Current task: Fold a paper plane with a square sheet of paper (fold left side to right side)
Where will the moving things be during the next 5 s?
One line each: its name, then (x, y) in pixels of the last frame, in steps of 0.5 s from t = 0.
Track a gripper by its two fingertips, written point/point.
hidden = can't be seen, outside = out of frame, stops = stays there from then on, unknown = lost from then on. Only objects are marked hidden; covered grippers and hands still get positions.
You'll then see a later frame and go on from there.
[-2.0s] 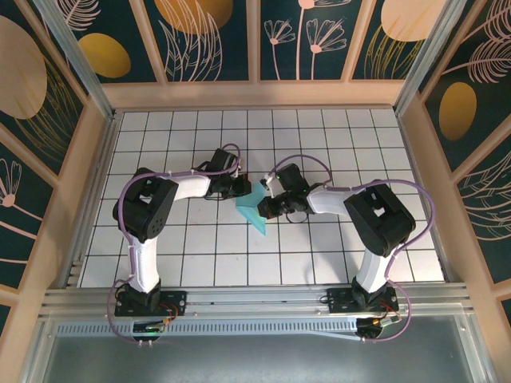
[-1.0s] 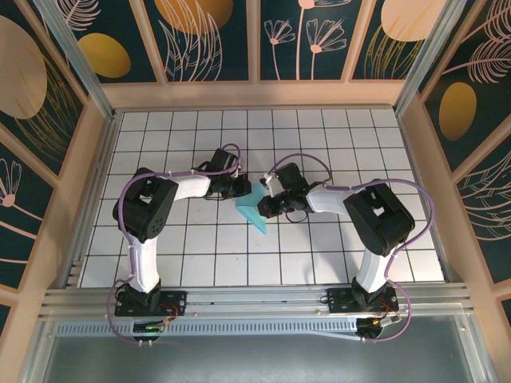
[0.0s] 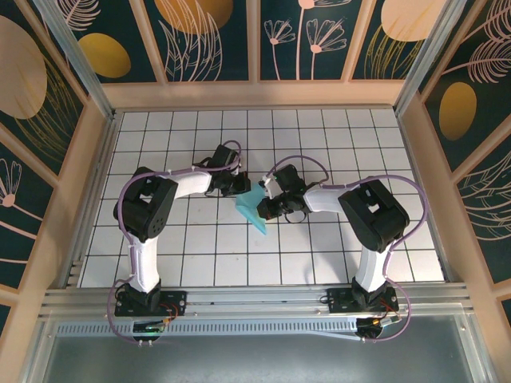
robot's left gripper: (248, 188)/(248, 188) (230, 172)/(230, 172) (241, 200)/(241, 200) (250, 204)/(250, 204) stops
robot's right gripper: (259, 213)/(259, 213) (259, 213)/(259, 213) (258, 214)/(259, 214) (257, 213)/(257, 213) (257, 213)/(257, 213) (257, 213)/(257, 213) (257, 213)/(257, 213) (258, 209)/(262, 208) (258, 210)/(258, 210) (255, 220)/(255, 220) (258, 227)/(258, 227)

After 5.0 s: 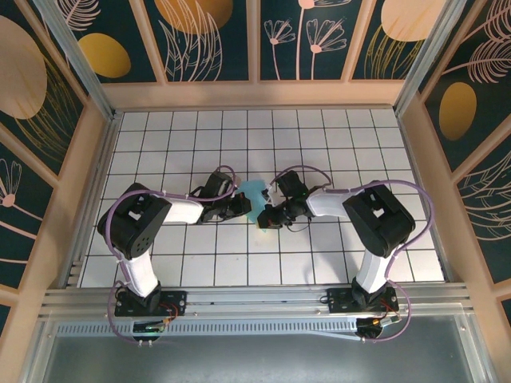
robot's left gripper: (250, 208)/(250, 208) (250, 208)/(250, 208) (250, 207)/(250, 207) (250, 207)/(250, 207) (250, 207)/(250, 207) (250, 207)/(250, 207) (242, 201)/(242, 201) (248, 209)/(248, 209) stops

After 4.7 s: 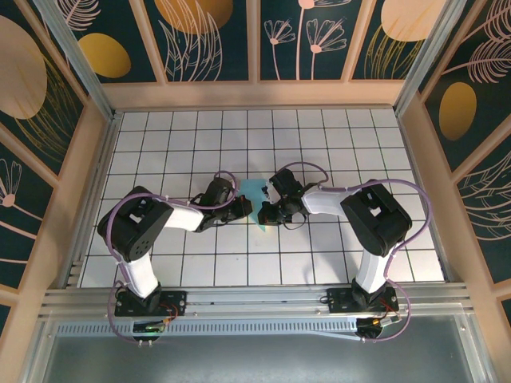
robot's left gripper: (251, 207)/(251, 207) (248, 206)/(248, 206) (235, 197)/(235, 197) (238, 196)/(238, 196) (248, 202)/(248, 202) stops
robot's right gripper: (261, 223)/(261, 223) (261, 223)/(261, 223) (261, 223)/(261, 223) (262, 222)/(262, 222) (262, 221)/(262, 221) (262, 221)/(262, 221) (262, 214)/(262, 214) (255, 216)/(255, 216) (254, 215)/(254, 215) (255, 216)/(255, 216) (262, 221)/(262, 221)

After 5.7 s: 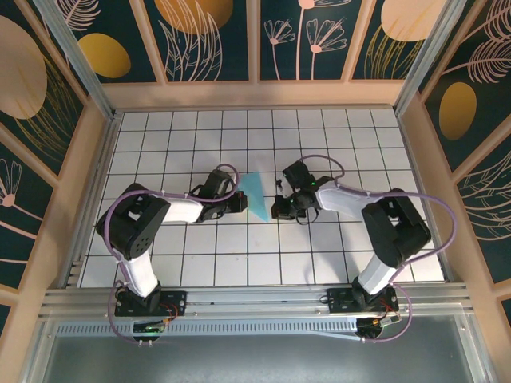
robot's left gripper: (245, 202)/(245, 202) (234, 180)/(241, 179) (213, 189)/(223, 184) (213, 189)/(224, 183) (216, 192)/(227, 185) (225, 185)/(235, 178) (231, 187)/(238, 182) (235, 185)/(241, 181) (240, 183)/(240, 183) stops
robot's right gripper: (274, 217)/(274, 217) (272, 190)/(281, 190) (259, 197)/(267, 196) (259, 196)/(260, 196) (260, 193)/(260, 193) (262, 193)/(262, 193) (263, 189)/(263, 189) (262, 189)/(262, 189) (265, 189)/(269, 188) (280, 181)/(291, 179) (264, 205)/(278, 199)

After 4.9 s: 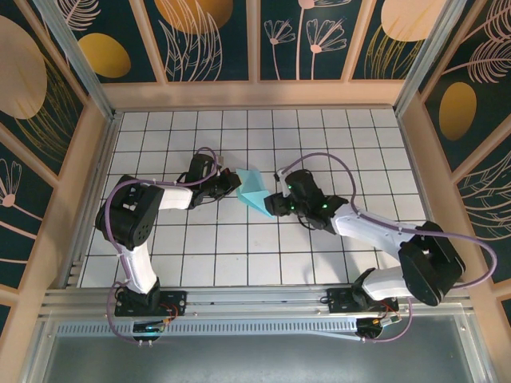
light blue paper sheet: (252, 191) (250, 189) (248, 188) (248, 188) (248, 188) (248, 191) (246, 194) (245, 196) (244, 199) stops
robot's left gripper: (241, 183)/(241, 183) (241, 180)/(241, 180) (241, 179)/(241, 179) (242, 178)/(242, 178) (243, 178)/(243, 178) (239, 179)/(243, 176) (207, 175)/(216, 168) (208, 198)/(216, 192) (224, 203)/(231, 198) (233, 198)/(239, 194) (235, 197)/(241, 192)
robot's right gripper: (268, 200)/(282, 195) (254, 215)/(266, 208) (252, 210)/(264, 203) (254, 207)/(264, 202) (257, 206)/(264, 202) (260, 204)/(261, 204) (260, 207)/(260, 207) (257, 209)/(257, 209) (254, 211)/(254, 211) stops

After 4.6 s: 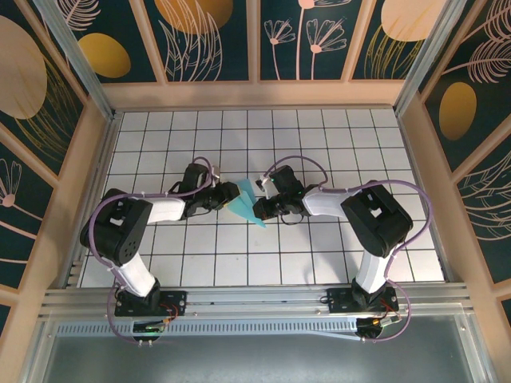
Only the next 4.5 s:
robot's left gripper: (233, 197)/(239, 193) (235, 196)/(241, 191) (234, 196)/(241, 191) (228, 187)/(236, 183) (234, 197)/(241, 193) (237, 198)/(245, 194) stops
robot's right gripper: (254, 213)/(254, 213) (254, 214)/(254, 214) (253, 215)/(253, 215) (254, 213)/(255, 213) (254, 213)/(254, 213) (254, 214)/(254, 214) (254, 214)/(254, 214) (253, 214)/(255, 215) (254, 206)/(260, 207) (251, 202)/(256, 204)

